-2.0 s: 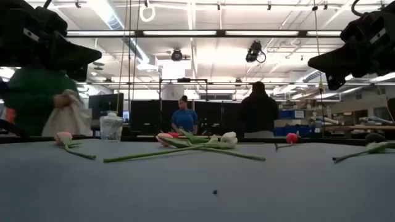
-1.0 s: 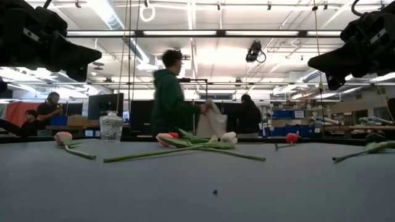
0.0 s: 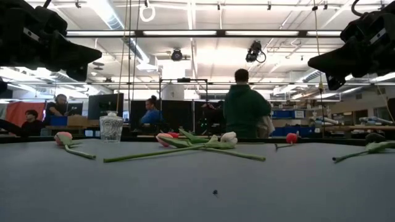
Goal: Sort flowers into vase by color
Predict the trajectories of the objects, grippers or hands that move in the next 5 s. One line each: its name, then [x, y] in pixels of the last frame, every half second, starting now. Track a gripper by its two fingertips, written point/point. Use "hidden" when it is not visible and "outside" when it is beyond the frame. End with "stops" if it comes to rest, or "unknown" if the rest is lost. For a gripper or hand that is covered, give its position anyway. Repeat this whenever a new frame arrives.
dark purple tulip: [370, 147] [370, 147] [370, 147] [370, 147] [370, 147] [370, 147] [370, 148] [366, 148] [352, 135] [333, 113] [295, 73]
robot's left gripper: [100, 55]/[99, 55] [99, 26]/[99, 26] [112, 46]/[112, 44] [124, 66]/[125, 56] [126, 67]/[127, 56] [124, 74]/[124, 64] [123, 84]/[124, 76] [123, 86]/[124, 79] [123, 87]/[124, 79] [123, 86]/[124, 79] [129, 72]/[130, 64]
robot's right gripper: [309, 63]/[308, 65] [303, 46]/[303, 49] [293, 67]/[294, 69] [303, 93]/[310, 96] [346, 108]/[355, 115] [375, 131]/[354, 131] [388, 158]/[365, 156] [379, 159]/[368, 157] [356, 148]/[355, 148] [320, 120]/[320, 121] [270, 82]/[271, 83]

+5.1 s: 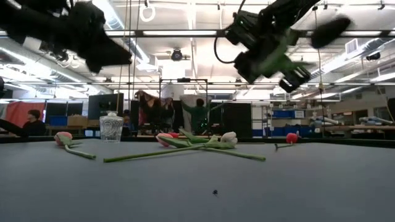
dark purple tulip: [282, 59] [222, 38] [209, 30] [206, 22] [193, 24] [175, 30] [138, 48] [122, 46] [114, 59] [105, 71] [98, 81]
robot's left gripper: [132, 61]/[132, 54] [160, 34]/[160, 30] [189, 34]/[186, 36] [205, 39]/[202, 42] [200, 43]/[200, 43] [176, 49]/[176, 49] [139, 61]/[139, 61] [123, 56]/[123, 56] [119, 70]/[119, 70] [108, 88]/[114, 85] [87, 90]/[100, 87]
robot's right gripper: [254, 72]/[255, 73] [206, 40]/[207, 41] [204, 27]/[204, 28] [203, 17]/[204, 18] [194, 26]/[197, 34] [203, 7]/[205, 28] [207, 4]/[208, 24] [205, 14]/[208, 33] [205, 19]/[208, 38] [208, 32]/[214, 50] [221, 55]/[230, 70]

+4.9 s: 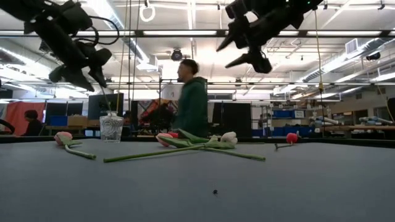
robot's left gripper: [94, 91]/[106, 87] [73, 72]/[86, 69] [67, 43]/[80, 40] [70, 28]/[80, 24] [106, 13]/[110, 4] [145, 16]/[148, 7] [159, 27]/[162, 19] [147, 23]/[150, 16] [116, 16]/[116, 7] [113, 8]/outside outside
robot's right gripper: [217, 50]/[226, 66] [233, 64]/[244, 79] [257, 83]/[268, 94] [287, 111]/[300, 121] [288, 122]/[302, 131] [298, 117]/[314, 127] outside [290, 114]/[312, 124] [229, 82]/[240, 96] [241, 17]/[241, 44] outside/[264, 32]

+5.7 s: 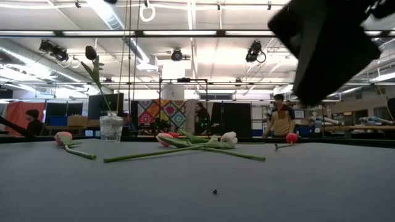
dark purple tulip: hidden hidden hidden hidden [167, 128] [219, 47] [228, 5] hidden hidden [265, 0] [262, 0]
robot's right gripper: outside/[314, 102] outside/[301, 210] outside outside [244, 123]/[244, 123] [246, 52]/[246, 52] outside outside outside outside outside

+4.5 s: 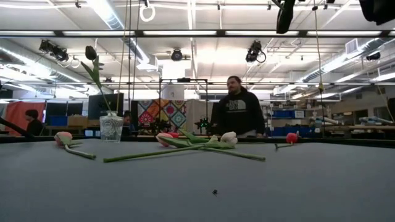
dark purple tulip: [265, 0] [262, 0] [258, 0] [234, 3] [210, 8] [202, 8] [202, 7] [200, 5] [199, 3] [193, 2] [156, 15]
robot's left gripper: outside outside outside outside outside outside outside outside outside outside [153, 5]/[153, 5]
robot's right gripper: outside outside outside outside [228, 5]/[227, 25] outside outside outside outside outside outside

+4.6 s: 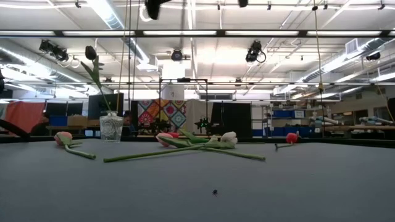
dark purple tulip: [183, 1] [149, 19] [128, 37] [120, 50] [119, 59] [118, 76] [118, 86] stops
robot's left gripper: outside [150, 17]/[150, 17] [131, 48]/[131, 48] [124, 60]/[124, 60] [123, 67]/[124, 67] [118, 75]/[121, 73] [113, 72]/[119, 69] [99, 50]/[102, 47] [76, 62]/[78, 56] [98, 73]/[100, 65] [124, 86]/[128, 76]
robot's right gripper: outside outside [199, 1]/[206, 15] [201, 15]/[207, 27] [204, 20]/[209, 31] [205, 25]/[211, 36] [208, 33]/[215, 45] [190, 65]/[200, 77] [175, 80]/[188, 94] [233, 103]/[243, 110] [336, 76]/[333, 81]

